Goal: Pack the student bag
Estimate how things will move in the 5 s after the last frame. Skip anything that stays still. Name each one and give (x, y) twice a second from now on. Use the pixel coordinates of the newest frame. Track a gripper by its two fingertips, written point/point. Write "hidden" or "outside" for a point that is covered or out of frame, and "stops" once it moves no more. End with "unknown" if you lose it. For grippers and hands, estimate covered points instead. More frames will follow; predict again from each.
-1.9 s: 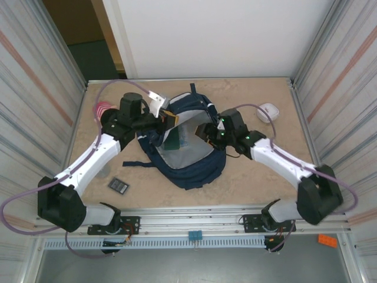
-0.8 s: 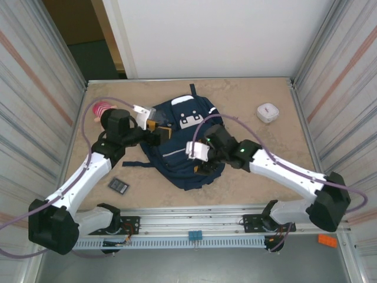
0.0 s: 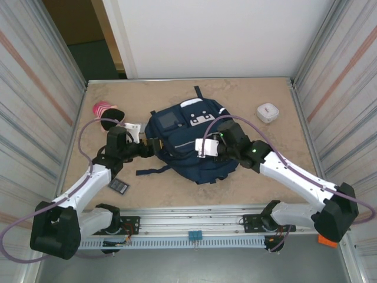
navy blue backpack: (193, 140) (199, 140) (203, 140) (204, 143) (204, 141) (204, 138) (204, 136) stops
robot's left gripper: (150, 140)/(161, 141) (160, 145)/(168, 148) (172, 141)/(173, 142) (176, 140)/(176, 140) (168, 139)/(171, 140) (161, 138)/(167, 139) (172, 144)/(178, 144) (187, 143)/(188, 143) (188, 137)/(188, 137) (165, 130)/(173, 130) (179, 146)/(187, 144)
robot's right gripper: (206, 146)/(206, 146) (212, 149)/(212, 148) (213, 149)/(213, 148) (211, 153)/(213, 141) (203, 164)/(205, 147) (196, 163)/(196, 153) (196, 146)/(197, 141) (198, 147)/(203, 134) (198, 152)/(201, 143) (210, 133)/(210, 133) (207, 150)/(210, 138)

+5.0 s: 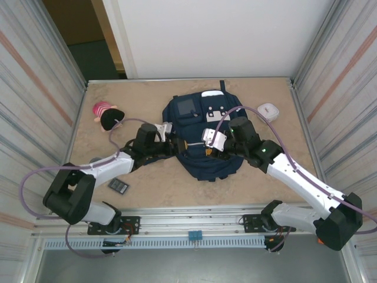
robot's left gripper: (179, 146)/(187, 144) (188, 147)/(190, 147) (189, 137)/(190, 136) (190, 138)/(191, 137) (159, 129)/(167, 128) (175, 137)/(181, 143) (183, 140)/(183, 141) (181, 144)/(181, 144) (188, 150)/(188, 150) (195, 156)/(195, 156) (194, 157)/(194, 157)
robot's right gripper: (207, 150)/(210, 138) (207, 156)/(211, 143) (202, 160)/(208, 143) (198, 147)/(199, 145) (207, 142)/(207, 141) (209, 141)/(209, 141) (209, 141)/(210, 140) (205, 140)/(206, 140) (200, 139)/(201, 138) (200, 146)/(208, 136) (214, 148)/(223, 155)

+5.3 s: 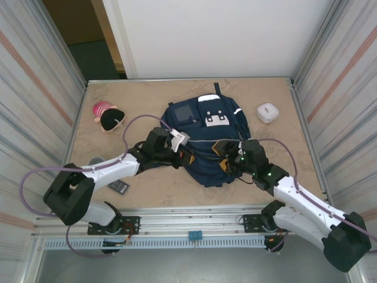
robot's left gripper: (194, 157)/(194, 157) (192, 162)/(193, 162) (204, 161)/(205, 162) (194, 144)/(201, 163) (195, 150)/(197, 159) (195, 151)/(196, 153) (197, 154)/(198, 155) (197, 153)/(197, 154) (197, 153)/(197, 155) (195, 151)/(195, 153) (182, 143)/(187, 153)
robot's right gripper: (213, 148)/(218, 161) (214, 148)/(214, 148) (211, 143)/(211, 143) (210, 139)/(210, 140) (208, 142)/(209, 142) (212, 156)/(221, 156) (203, 157)/(213, 152) (209, 154)/(211, 153) (207, 158)/(210, 156) (214, 155)/(215, 154) (221, 155)/(222, 155)

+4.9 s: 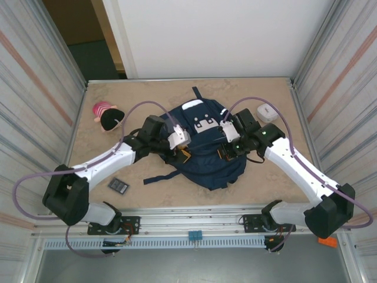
navy blue backpack: (203, 143) (200, 144) (199, 144) (196, 138) (195, 136) (193, 136) (191, 137) (188, 138) (188, 138) (187, 139) (184, 143)
robot's left gripper: (188, 147)/(190, 154) (165, 151)/(176, 147) (175, 157)/(179, 152) (172, 134)/(173, 133) (165, 144)/(171, 136) (176, 149)/(177, 147) (160, 146)/(162, 144) (166, 137)/(178, 143) (193, 139)/(197, 150) (194, 146)/(194, 146) (191, 151)/(191, 151)
robot's right gripper: (221, 154)/(221, 153) (217, 161)/(218, 160) (205, 166)/(206, 166) (196, 163)/(196, 163) (188, 159)/(188, 159) (188, 160)/(189, 160) (213, 152)/(213, 152) (210, 152)/(210, 152) (210, 152)/(210, 152) (220, 146)/(220, 146) (220, 138)/(220, 138)

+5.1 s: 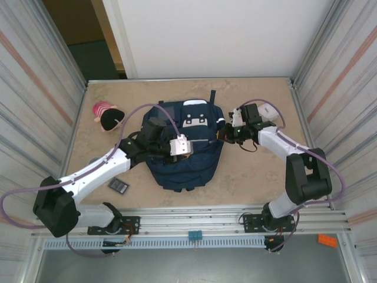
navy blue backpack: (183, 143) (184, 145) (184, 146) (185, 147) (185, 147) (185, 146) (184, 146) (181, 146) (180, 149) stops
robot's left gripper: (190, 152)/(190, 152) (190, 153)/(190, 154) (188, 154)/(189, 159) (183, 145)/(186, 163) (179, 146)/(182, 163) (180, 156)/(180, 156) (177, 148)/(178, 149) (174, 146)/(174, 146) (172, 153)/(172, 153) stops
robot's right gripper: (219, 137)/(219, 137) (220, 134)/(220, 134) (220, 130)/(225, 132) (224, 135)/(232, 137) (218, 152)/(226, 155) (211, 155)/(219, 157) (191, 160)/(195, 161) (193, 159)/(202, 158) (212, 154)/(222, 143) (210, 159)/(214, 147) (208, 153)/(209, 140)

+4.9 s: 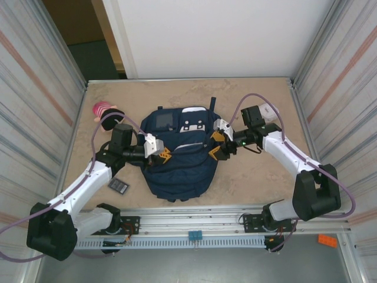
navy blue backpack: (180, 151) (180, 151) (180, 151) (180, 151) (180, 151) (182, 149) (188, 147) (194, 145) (196, 144) stops
robot's left gripper: (171, 154)/(171, 155) (171, 154)/(171, 154) (171, 154)/(171, 154) (171, 154)/(171, 154) (171, 153)/(171, 154) (174, 149)/(174, 150) (185, 145)/(185, 145) (197, 138)/(204, 149) (178, 137)/(182, 156) (186, 150)/(186, 151) (192, 149)/(192, 150)
robot's right gripper: (209, 153)/(211, 141) (206, 152)/(206, 143) (206, 152)/(207, 147) (207, 153)/(207, 149) (205, 152)/(205, 151) (206, 151)/(207, 151) (204, 149)/(204, 148) (208, 151)/(209, 151) (212, 150)/(212, 150) (214, 149)/(214, 149) (197, 158)/(197, 157)

